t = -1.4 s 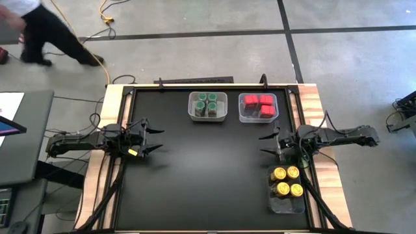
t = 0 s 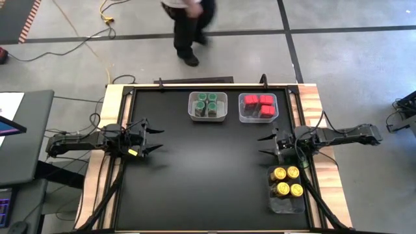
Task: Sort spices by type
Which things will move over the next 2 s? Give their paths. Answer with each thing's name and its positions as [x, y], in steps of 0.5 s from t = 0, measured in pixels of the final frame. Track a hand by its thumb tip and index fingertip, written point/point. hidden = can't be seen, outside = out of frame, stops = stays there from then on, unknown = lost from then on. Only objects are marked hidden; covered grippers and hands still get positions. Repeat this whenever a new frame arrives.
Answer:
hand on the left: outside outside [1, 227]/[6, 221] [6, 231]/[13, 226] [6, 231]/[14, 226]
hand on the right: [202, 10]/[198, 16] [254, 30]/[250, 34] [325, 73]/[318, 81] [389, 137]/[384, 142] [396, 218]/[403, 227]

